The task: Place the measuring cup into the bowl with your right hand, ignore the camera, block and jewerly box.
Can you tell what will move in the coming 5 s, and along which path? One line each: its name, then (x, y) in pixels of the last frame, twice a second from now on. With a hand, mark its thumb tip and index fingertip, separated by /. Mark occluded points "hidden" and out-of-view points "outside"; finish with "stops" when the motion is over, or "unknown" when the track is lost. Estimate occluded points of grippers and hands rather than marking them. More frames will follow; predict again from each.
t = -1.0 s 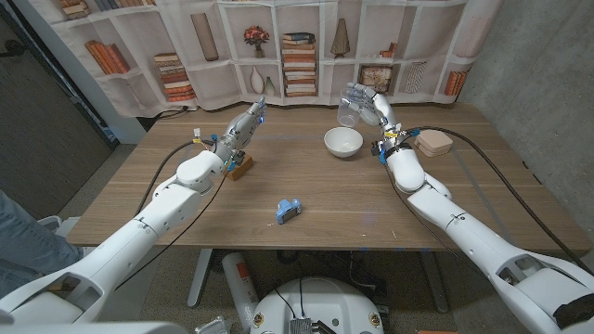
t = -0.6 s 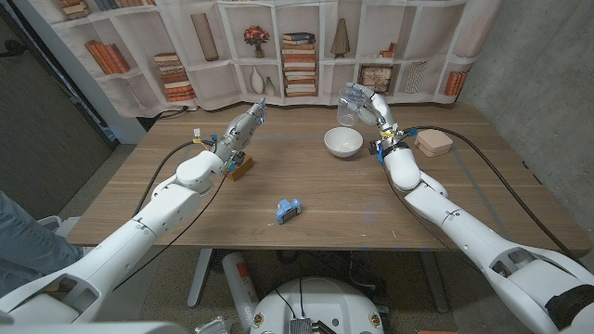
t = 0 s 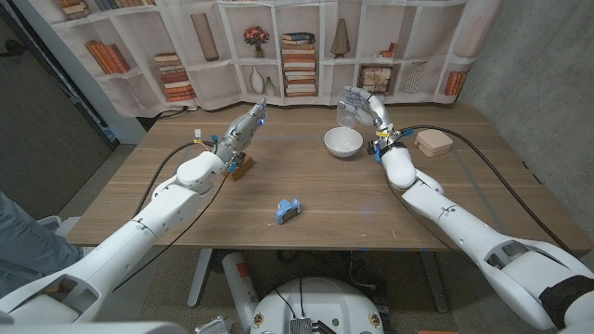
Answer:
clear plastic measuring cup: (346, 112) (345, 115) (344, 118) (345, 120) (346, 122) (348, 125) (349, 127) (350, 130) (351, 132) stops
left robot hand: (261, 103)/(265, 98) (262, 103)/(266, 98) (262, 102)/(267, 96) (263, 101)/(267, 95) (264, 100)/(268, 95) (265, 101)/(269, 95) (265, 102)/(269, 96) (266, 103)/(270, 97) (267, 104)/(272, 98) stops
right robot hand: (341, 105)/(344, 87) (338, 107)/(343, 92) (337, 110)/(342, 96) (337, 113)/(342, 101) (337, 115)/(342, 105) (335, 118)/(341, 108) (334, 121)/(340, 111) (333, 123)/(339, 113) stops

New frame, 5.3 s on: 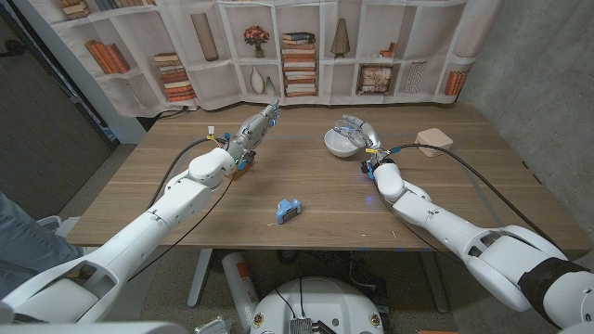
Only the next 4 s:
right robot hand: (334, 128)/(343, 116) (333, 129)/(343, 115) (332, 129)/(343, 115) (331, 129)/(342, 114) (332, 126)/(343, 112) (333, 122)/(343, 108) (333, 117)/(342, 106) (332, 112)/(340, 103) (332, 109)/(340, 102)

